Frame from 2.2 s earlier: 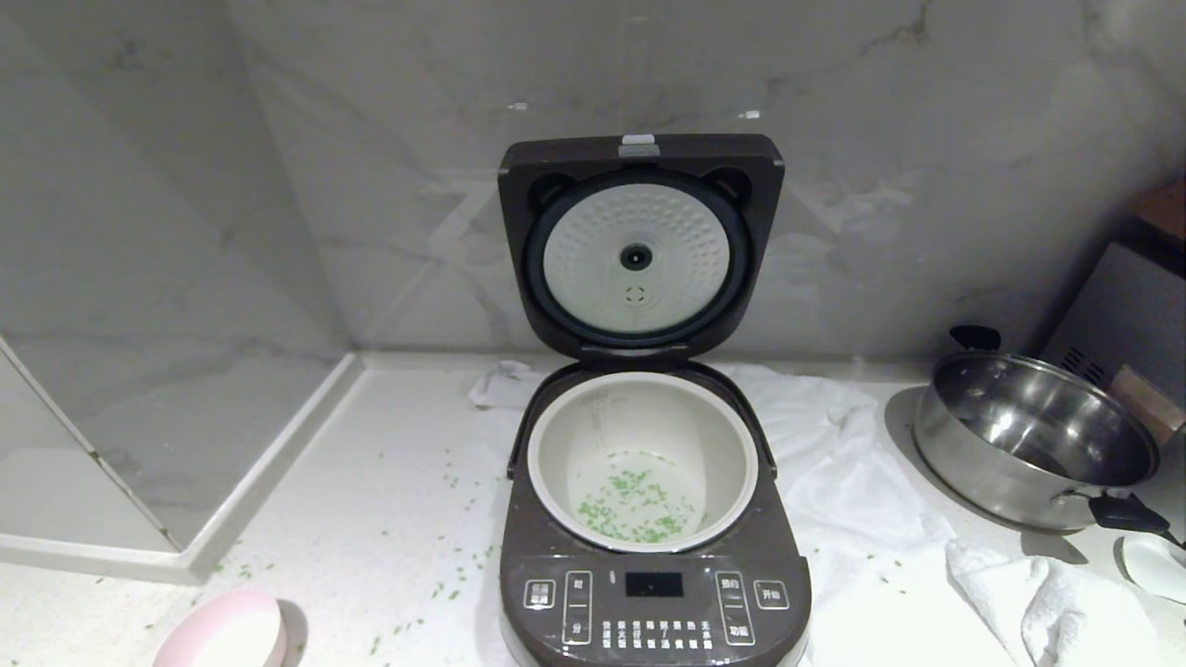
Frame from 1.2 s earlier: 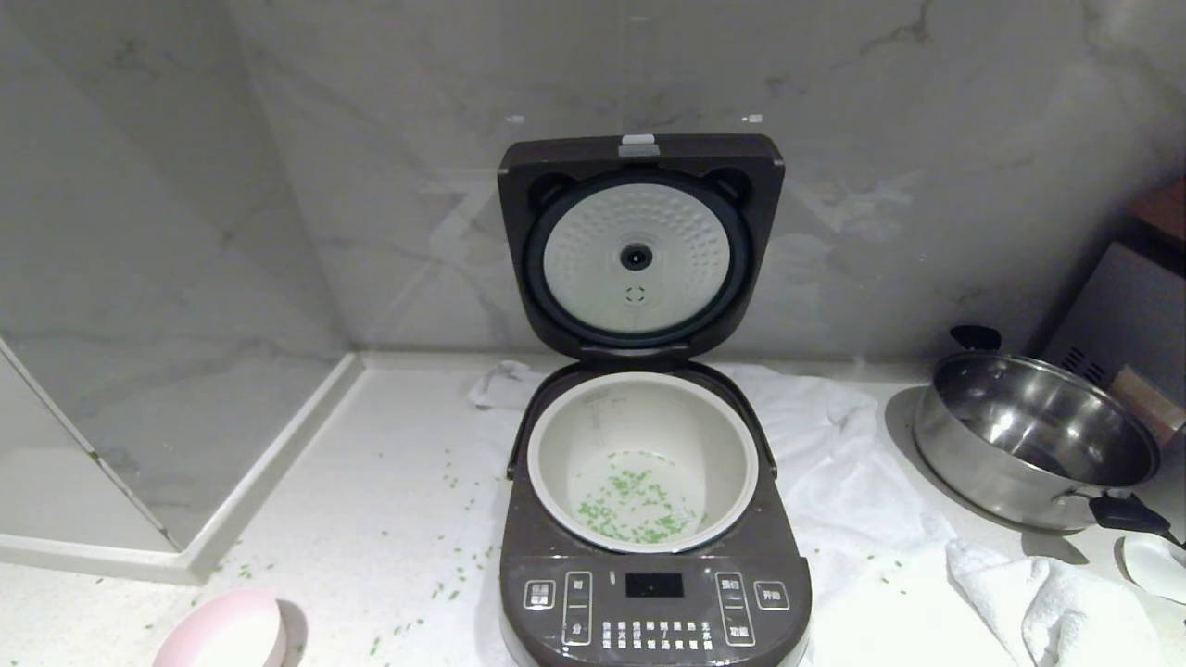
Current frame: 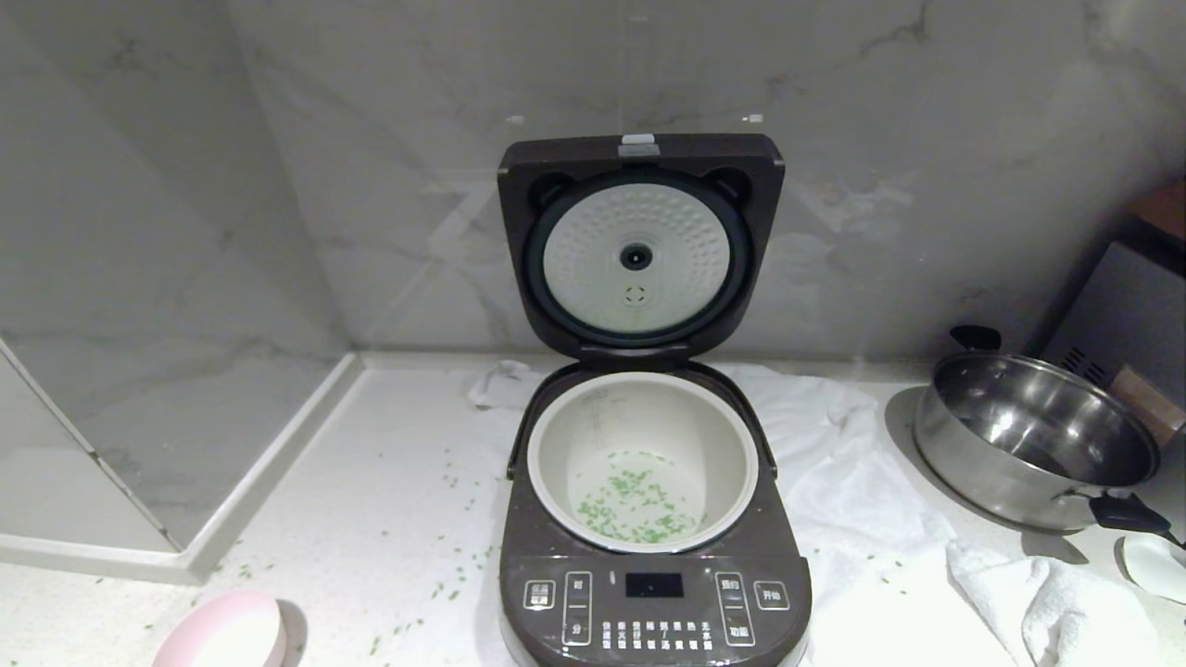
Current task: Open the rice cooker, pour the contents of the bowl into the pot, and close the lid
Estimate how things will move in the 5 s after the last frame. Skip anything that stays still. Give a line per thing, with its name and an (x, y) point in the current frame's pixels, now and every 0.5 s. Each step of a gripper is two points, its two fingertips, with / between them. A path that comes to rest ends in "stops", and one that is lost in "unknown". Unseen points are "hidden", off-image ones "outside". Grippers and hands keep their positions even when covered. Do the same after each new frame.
pink bowl: (219, 647) (219, 647) (219, 647) (219, 647) (219, 647) (219, 647) (219, 647) (219, 647) (224, 633) (256, 599) (303, 556)

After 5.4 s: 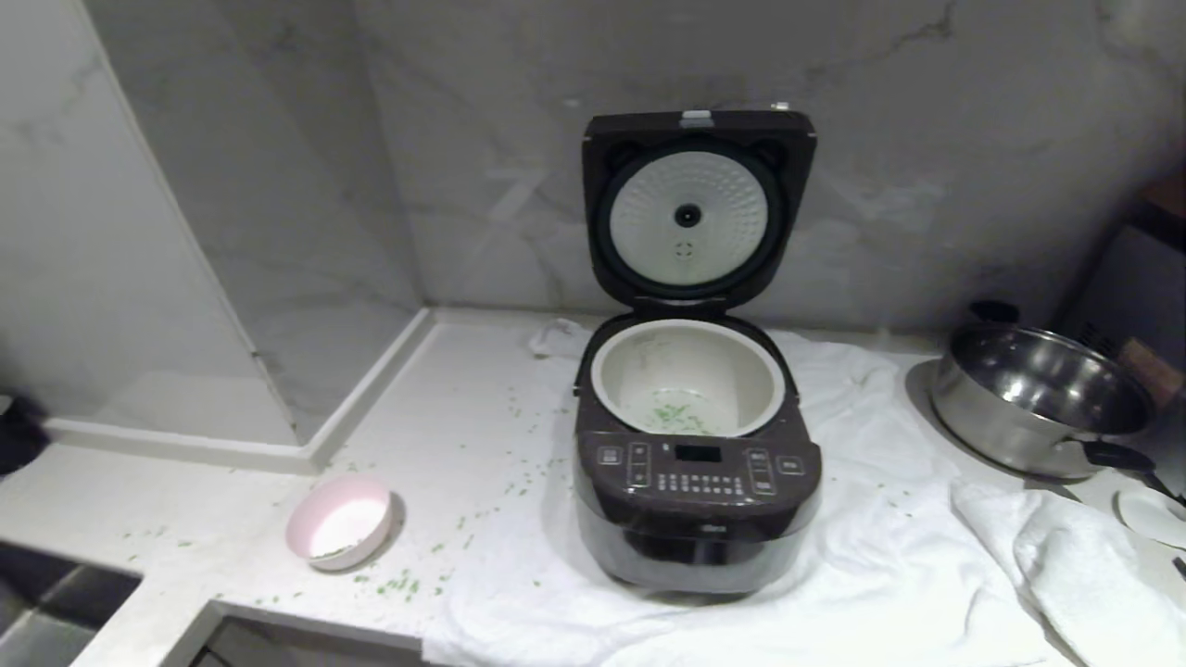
pink bowl: (341, 522) (532, 486) (674, 471) (738, 483) (751, 515) stops
chrome faucet handle: hidden hidden (213, 407) (292, 384) (276, 404) stops
robot's left gripper: outside outside outside outside outside outside outside (63, 495)/(67, 495) (196, 464)/(199, 462) (233, 451)/(264, 433) (212, 447)/(275, 410)

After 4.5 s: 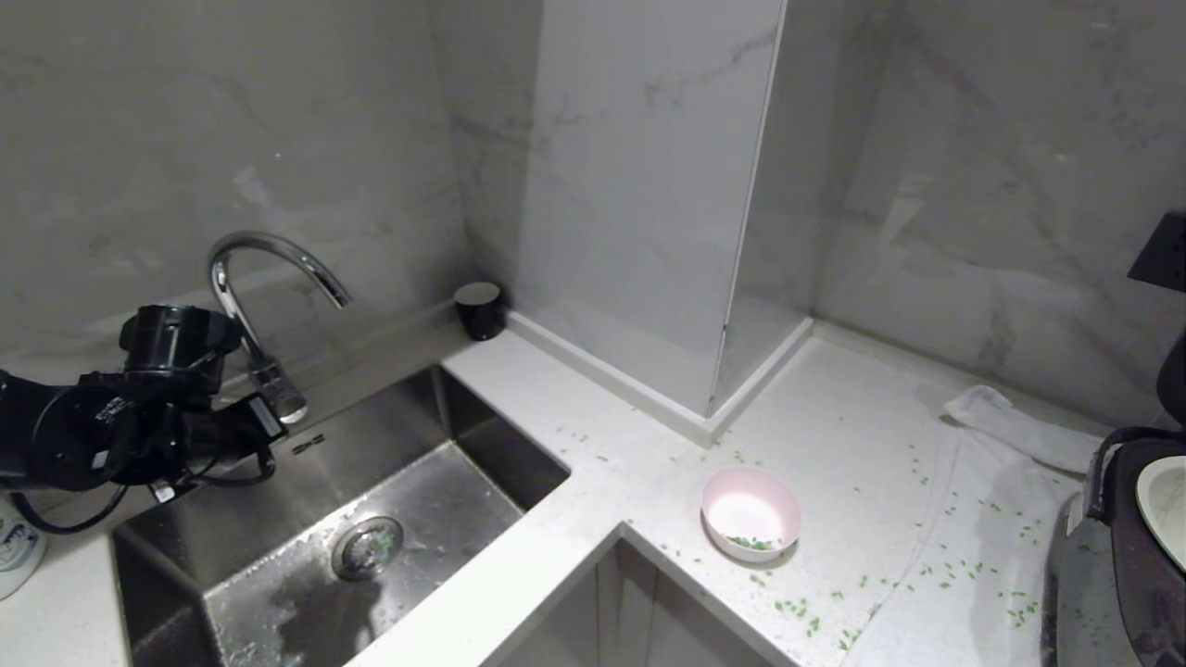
robot's left gripper: (233, 452)/(260, 436) (214, 447)/(276, 411) (203, 424)/(272, 383) (200, 411)/(269, 368) (195, 420)/(266, 377) (213, 406)/(241, 389) (219, 402)/(229, 395) stops

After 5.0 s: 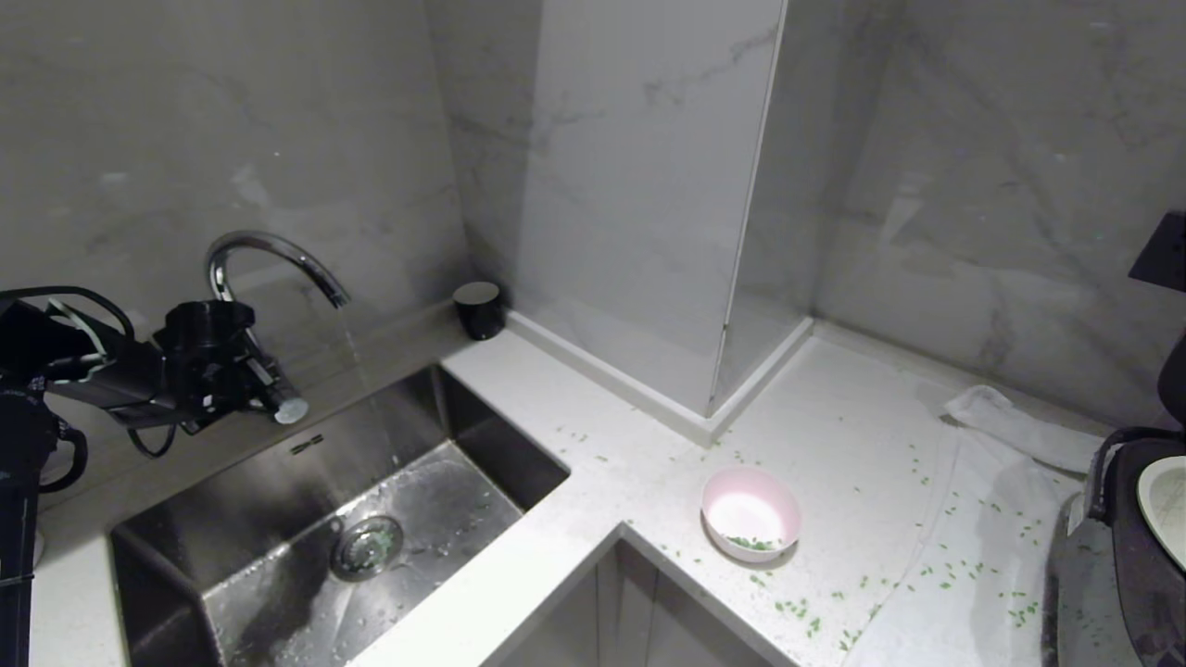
robot's left gripper: (221, 397)/(230, 391) (218, 400)/(244, 386) (196, 409)/(253, 376) (255, 439)/(328, 401) (342, 472)/(427, 444) (469, 431)/(553, 418) (592, 416)/(674, 412) (656, 458)/(739, 468) (672, 486)/(754, 506) (661, 491)/(739, 514) (644, 480)/(719, 504)

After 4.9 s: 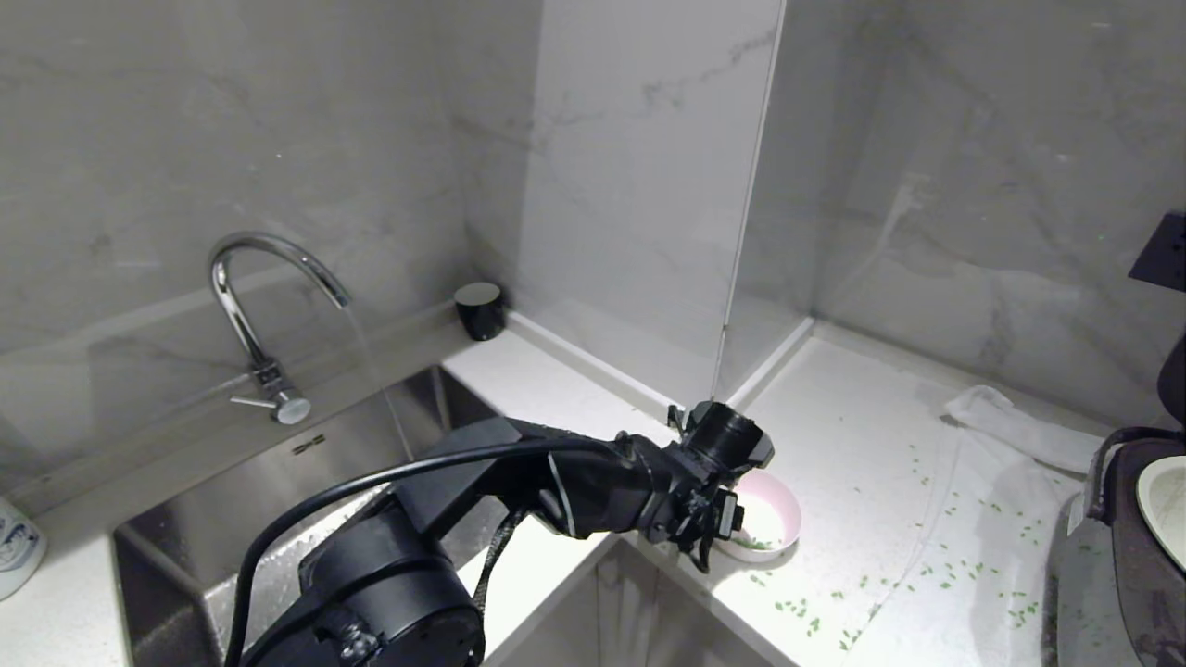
pink bowl: (751, 515) (747, 515) (709, 501) (701, 500) (697, 503) (686, 508) (671, 511) (645, 507) (617, 504) (550, 486) (437, 426)
robot's left gripper: (651, 482)/(728, 506) (633, 480)/(708, 505) (597, 466)/(669, 489) (608, 474)/(681, 499) (620, 487)/(668, 504) (640, 493)/(645, 494) (631, 487)/(636, 488) (602, 489)/(606, 489) (578, 498)/(583, 498) (509, 484)/(513, 483) (399, 438)/(403, 436)

